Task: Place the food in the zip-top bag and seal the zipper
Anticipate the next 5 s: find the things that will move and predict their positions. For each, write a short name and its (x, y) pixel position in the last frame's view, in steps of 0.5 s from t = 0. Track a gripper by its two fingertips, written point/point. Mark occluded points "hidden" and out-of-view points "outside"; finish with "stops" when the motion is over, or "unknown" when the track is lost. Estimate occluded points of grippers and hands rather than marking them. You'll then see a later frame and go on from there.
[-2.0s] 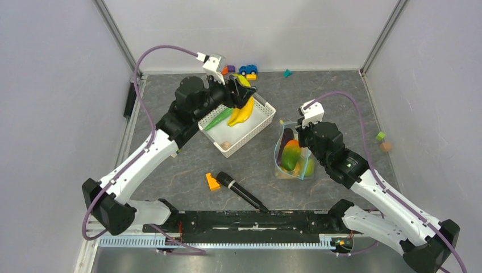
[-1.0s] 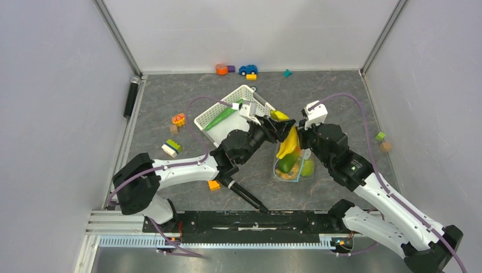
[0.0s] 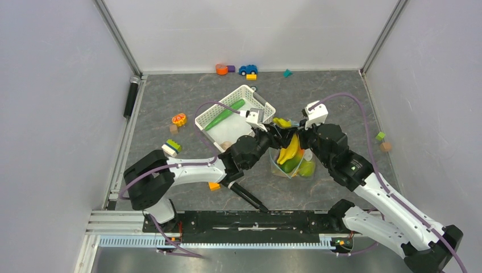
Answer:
yellow banana bunch: (288, 143) (285, 144) (284, 148) (282, 152) (282, 152) (282, 152) (282, 152) (282, 152) (282, 152) (283, 148) (284, 143)
clear zip-top bag with blue zipper: (293, 152) (293, 151) (293, 151) (294, 152) (294, 152) (294, 152) (294, 152) (294, 152) (294, 152) (289, 149) (282, 146)
round light-green fruit: (306, 168) (306, 169) (308, 169) (309, 168) (309, 168) (309, 168) (309, 168) (309, 168) (309, 168) (298, 169) (283, 171)
orange bell pepper: hidden hidden (291, 169) (291, 170) (291, 170) (291, 170) (291, 170) (291, 170) (291, 170) (283, 166) (270, 161)
left gripper: (296, 130)/(285, 146) (295, 132)/(287, 148) (294, 136)/(289, 151) (296, 137)/(286, 155) (278, 139)/(269, 159) (265, 142)/(263, 168) (266, 144)/(264, 168) (267, 145)/(264, 167) (270, 145)/(268, 161) (270, 143)/(267, 154) (270, 136)/(266, 145)
right gripper: (301, 143)/(304, 146) (302, 143)/(305, 146) (302, 143)/(305, 146) (302, 143)/(305, 146) (302, 143)/(305, 146) (302, 143)/(305, 146) (302, 143)/(305, 146) (302, 143)/(305, 146) (302, 143)/(305, 146) (299, 139)/(303, 146) (295, 135)/(300, 146)

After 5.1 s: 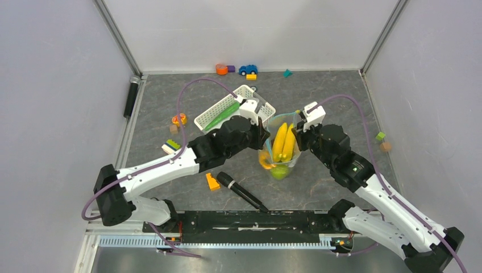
yellow banana bunch: (284, 142) (279, 154) (281, 153) (283, 150) (290, 143) (294, 141) stops
clear zip-top bag with blue zipper: (281, 146) (269, 151) (270, 151) (272, 148) (282, 143) (286, 142) stops
long green cucumber: (224, 115) (224, 115) (224, 115) (224, 115) hidden (224, 115) (224, 114) (220, 113) (222, 116) (223, 116) (240, 103)
purple eggplant: hidden (272, 139) (273, 139) (275, 138) (279, 136) (281, 137) stops
round light-green fruit: (279, 171) (245, 159) (246, 160) (251, 160) (268, 162) (275, 163) (276, 164) stops
orange bell pepper: (267, 160) (248, 152) (250, 153) (254, 152) (266, 148) (271, 148) stops
left gripper: (270, 134)/(266, 143) (268, 130)/(265, 138) (269, 131)/(265, 139) (268, 128)/(264, 138) (267, 120)/(262, 135) (256, 100)/(249, 119) (258, 99)/(245, 114) (250, 101)/(239, 113) (245, 107)/(238, 115) (241, 104)/(236, 111) (254, 90)/(247, 97)
right gripper: (294, 133)/(300, 146) (293, 128)/(302, 149) (294, 138)/(300, 156) (296, 147)/(300, 162) (302, 141)/(305, 153) (306, 139)/(308, 151) stops

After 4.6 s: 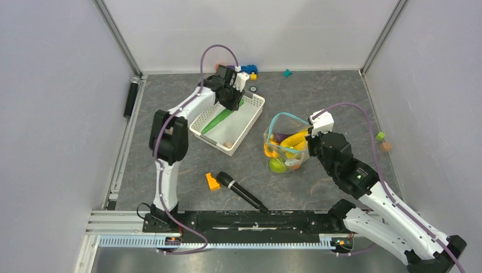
long green cucumber: (223, 116) (243, 101) (271, 93) (293, 111) (296, 121) (292, 125) (286, 128) (285, 128) (286, 129) (286, 128) (282, 128)
purple eggplant: (283, 139) (284, 139) (284, 139) (284, 139) (284, 139) (282, 141) (279, 145) stops
left gripper: (240, 103)/(236, 110) (256, 87)/(249, 95) (281, 77)/(275, 86) (304, 96)/(300, 105) (308, 110)/(304, 118) (301, 115)/(299, 123) (293, 119)/(292, 127) (281, 112)/(285, 127) (269, 110)/(277, 132) (270, 126)/(266, 139) (267, 132)/(264, 136)
right gripper: (307, 139)/(310, 152) (307, 139)/(310, 152) (307, 139)/(310, 152) (307, 139)/(309, 152) (306, 139)/(309, 152) (305, 139)/(308, 152) (305, 139)/(308, 153) (305, 140)/(308, 153) (306, 140)/(309, 153) (303, 137)/(308, 153) (290, 128)/(299, 148)

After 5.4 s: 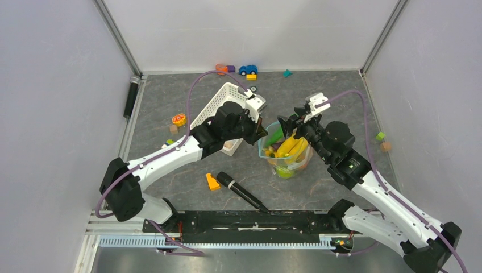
yellow banana bunch: (292, 146) (291, 147) (291, 147) (288, 149) (283, 154) (290, 157) (276, 160) (278, 151) (278, 149) (275, 151) (280, 155)
clear zip-top bag with blue zipper: (285, 149) (285, 149) (285, 149) (282, 152) (278, 158) (282, 153) (277, 151) (275, 143) (273, 141) (272, 142) (275, 148)
long green cucumber: (282, 131) (281, 133) (281, 133) (276, 138) (270, 144) (279, 143) (283, 148) (277, 140) (275, 138) (278, 138) (275, 134)
green-orange mango: (295, 163) (295, 163) (295, 163) (291, 165) (286, 169) hidden hidden (280, 160) (280, 160) (278, 160) hidden
purple eggplant: (276, 147) (276, 149) (276, 149) (271, 152) (266, 155) (272, 152) (268, 147) (265, 139) (264, 137) (265, 139) (268, 145)
round light-green fruit: (285, 171) (285, 171) (285, 171) (282, 173) (278, 176) (273, 171) hidden (264, 161) (264, 161) (264, 161) (264, 165)
orange bell pepper: (272, 155) (272, 156) (272, 156) (269, 160) (265, 164) (269, 159) (265, 142) (262, 138) (261, 137) (261, 139) (262, 144)
left gripper: (267, 133)/(264, 136) (267, 133)/(264, 136) (268, 133)/(264, 137) (268, 134)/(264, 138) (268, 136)/(264, 140) (272, 131)/(268, 135) (271, 128)/(267, 132) (269, 120)/(264, 126) (268, 118)/(264, 124) (270, 120)/(265, 125) (269, 125)/(264, 129)
right gripper: (279, 118)/(287, 136) (283, 118)/(290, 136) (284, 118)/(290, 136) (276, 124)/(285, 140) (266, 132)/(278, 146) (274, 131)/(286, 149) (283, 137)/(293, 154) (295, 135)/(286, 151) (286, 135)/(275, 152) (279, 132)/(271, 146) (278, 125)/(272, 132)

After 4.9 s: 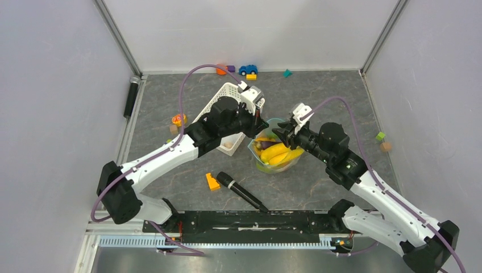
yellow banana bunch: (280, 155) (280, 158) (279, 158) (280, 148) (281, 143) (271, 141) (268, 142) stops
clear zip-top bag with blue zipper: (275, 147) (276, 152) (274, 153) (276, 147) (273, 144) (265, 144) (262, 146) (261, 146) stops
long green cucumber: (275, 134) hidden hidden (281, 132) (277, 131) (261, 130) (256, 134) (254, 136) (254, 138) (254, 142) (253, 143)
green-orange mango: hidden hidden hidden (284, 158) (281, 157) (280, 156) (276, 156) (274, 155) (273, 155) hidden hidden
purple eggplant: (268, 144) (267, 149) (264, 153) hidden (264, 146) hidden (250, 152) stops
orange bell pepper: (262, 143) (263, 146) (259, 147) (263, 149) (261, 145) (254, 146) (250, 148) (248, 149) (248, 150) stops
left gripper: (269, 124)/(264, 129) (266, 125)/(262, 130) (266, 127)/(262, 132) (266, 123)/(262, 128) (257, 123)/(254, 127) (244, 128)/(240, 132) (243, 134)/(239, 138) (243, 136)/(239, 140) (244, 137)/(240, 141) (245, 139)/(241, 143) (245, 140)/(242, 146)
right gripper: (279, 124)/(273, 131) (270, 133)/(267, 139) (265, 133)/(265, 139) (275, 139)/(283, 157) (287, 144)/(292, 162) (292, 136)/(295, 154) (284, 126)/(279, 143) (279, 125)/(272, 135) (279, 127)/(275, 133) (285, 121)/(276, 136) (281, 124)/(274, 134)

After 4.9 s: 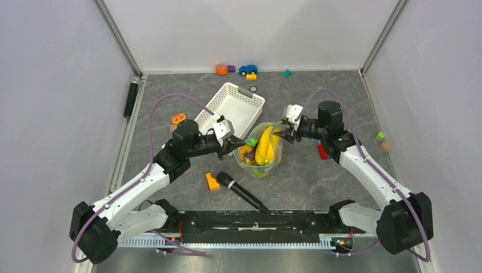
yellow banana bunch: (267, 146) (264, 150) (261, 156) (256, 159) (255, 156) (254, 155) (259, 155) (266, 153) (260, 149) (259, 151) (260, 155)
clear zip-top bag with blue zipper: (260, 149) (259, 152) (256, 157) (254, 161) (260, 160) (258, 159) (261, 159) (267, 158) (263, 154) (261, 157) (261, 161)
long green cucumber: (253, 143) (251, 143) (245, 150) (238, 147) (245, 141) (244, 140) (246, 142) hidden hidden hidden hidden
green-orange mango: hidden (273, 161) (270, 168) (265, 174) (261, 176) (261, 175) (265, 173) (268, 171) (265, 166) (262, 168) (266, 173)
round light-green fruit: (260, 171) (261, 173) (259, 180) (255, 184) hidden hidden (255, 176) (255, 173) (251, 172) (247, 169) (249, 177)
orange bell pepper: (247, 153) (244, 157) (243, 162) hidden hidden hidden hidden hidden hidden hidden hidden
left gripper: (246, 142)/(242, 146) (237, 126)/(245, 152) (254, 116)/(260, 143) (270, 116)/(273, 141) (280, 131)/(276, 144) (279, 136)/(276, 142) (275, 137)/(272, 142) (263, 140)/(261, 144) (258, 138)/(256, 141) (254, 139)/(252, 143) (254, 140)/(252, 144)
right gripper: (281, 124)/(274, 134) (279, 127)/(277, 131) (276, 131)/(274, 134) (276, 135)/(273, 139) (281, 139)/(278, 142) (282, 139)/(279, 143) (289, 140)/(286, 144) (300, 139)/(298, 143) (318, 138)/(318, 149) (301, 130)/(286, 151) (274, 129)/(267, 150)

